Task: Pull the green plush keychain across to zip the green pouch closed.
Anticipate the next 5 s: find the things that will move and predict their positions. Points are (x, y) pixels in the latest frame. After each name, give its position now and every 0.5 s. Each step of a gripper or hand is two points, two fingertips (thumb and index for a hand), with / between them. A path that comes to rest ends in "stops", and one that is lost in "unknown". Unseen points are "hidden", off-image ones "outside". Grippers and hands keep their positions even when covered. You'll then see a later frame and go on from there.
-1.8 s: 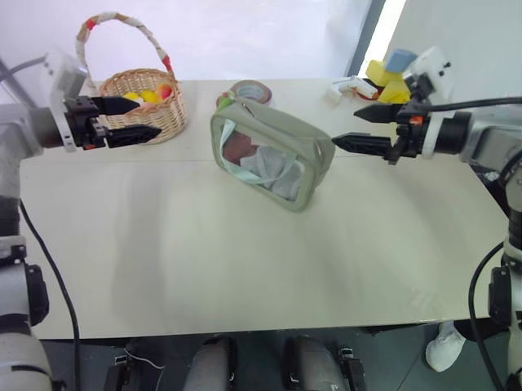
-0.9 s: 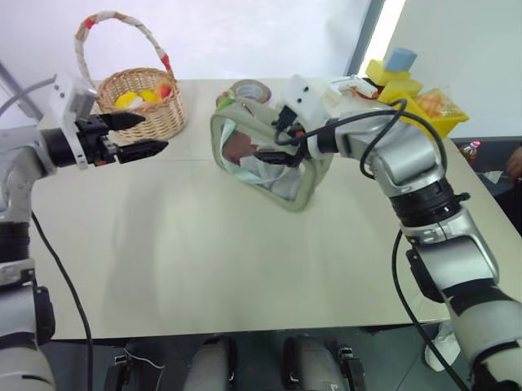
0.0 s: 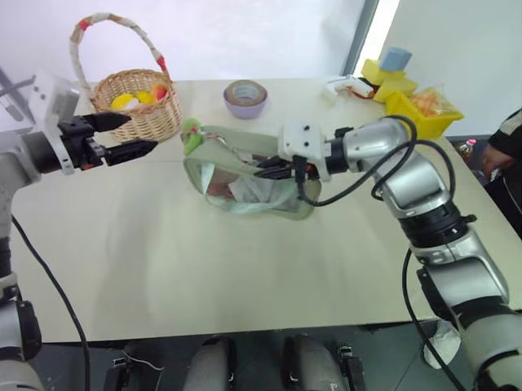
green pouch with clear window: (249, 172) (232, 194) (230, 206) (231, 211) (230, 210) (227, 208) (224, 206) (224, 204) (225, 205) (225, 206) (229, 207)
green plush keychain: (193, 136) (161, 157) (152, 181) (150, 192) (150, 180) (170, 170) (204, 170) (209, 167) (210, 168) (209, 170) (213, 173)
left gripper: (131, 118)/(158, 143) (131, 116)/(158, 142) (119, 131)/(142, 156) (119, 154)/(138, 179) (133, 162)/(144, 177) (167, 160)/(170, 166) (192, 164)/(196, 174) (158, 177)/(167, 208) (159, 189)/(165, 208) (168, 199)/(169, 201) (170, 200)/(173, 203)
right gripper: (256, 165)/(253, 174) (245, 165)/(242, 174) (273, 175)/(274, 202) (281, 189)/(280, 210) (277, 195)/(272, 205) (272, 190)/(267, 201) (268, 185)/(263, 195) (266, 183)/(261, 193) (266, 182)/(261, 199) (264, 167)/(260, 194) (212, 165)/(208, 198)
human hand: (484, 167)/(489, 178) (506, 188)/(514, 202) outside (497, 175)/(502, 187) (493, 172)/(498, 184) (481, 166)/(486, 177) (477, 166)/(483, 176) (499, 176)/(505, 187) (491, 168)/(498, 178) (489, 162)/(495, 172) (506, 178)/(512, 191)

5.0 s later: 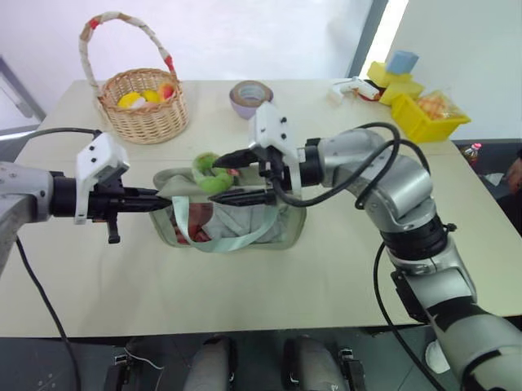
green plush keychain: (213, 173) (210, 169) (256, 159) (299, 155) (301, 164) (296, 165) (296, 165) (294, 165) (307, 170) (318, 229) (348, 171)
left gripper: (170, 200)/(173, 203) (172, 199)/(174, 202) (175, 196)/(176, 198) stops
right gripper: (212, 165)/(208, 198) (215, 175)/(214, 182) (268, 164)/(267, 169) (316, 162)/(314, 166) (338, 177)/(337, 182) (327, 162)/(324, 184) (308, 145)/(306, 179) (301, 156)/(301, 174) (316, 173)/(318, 180) (323, 231)/(323, 238) (359, 169)/(360, 176)
human hand: (506, 178)/(512, 191) (487, 163)/(493, 173) outside outside (493, 166)/(499, 177) (498, 172)/(504, 183) (494, 170)/(500, 181) (497, 172)/(503, 182) (502, 174)/(507, 186) (496, 170)/(502, 182) outside

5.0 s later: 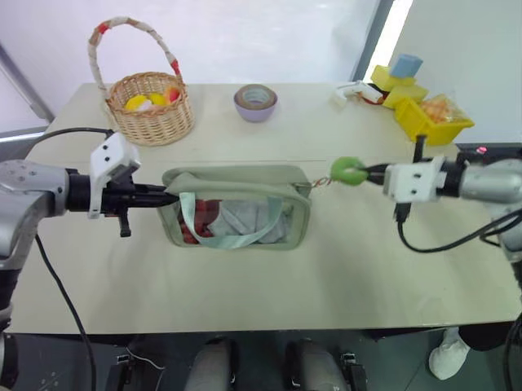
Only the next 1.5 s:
green plush keychain: (348, 171) (339, 196) (331, 221) (325, 236)
right gripper: (359, 169)/(360, 176) (347, 195)/(349, 202) (336, 220)/(338, 227) (329, 235)/(331, 243)

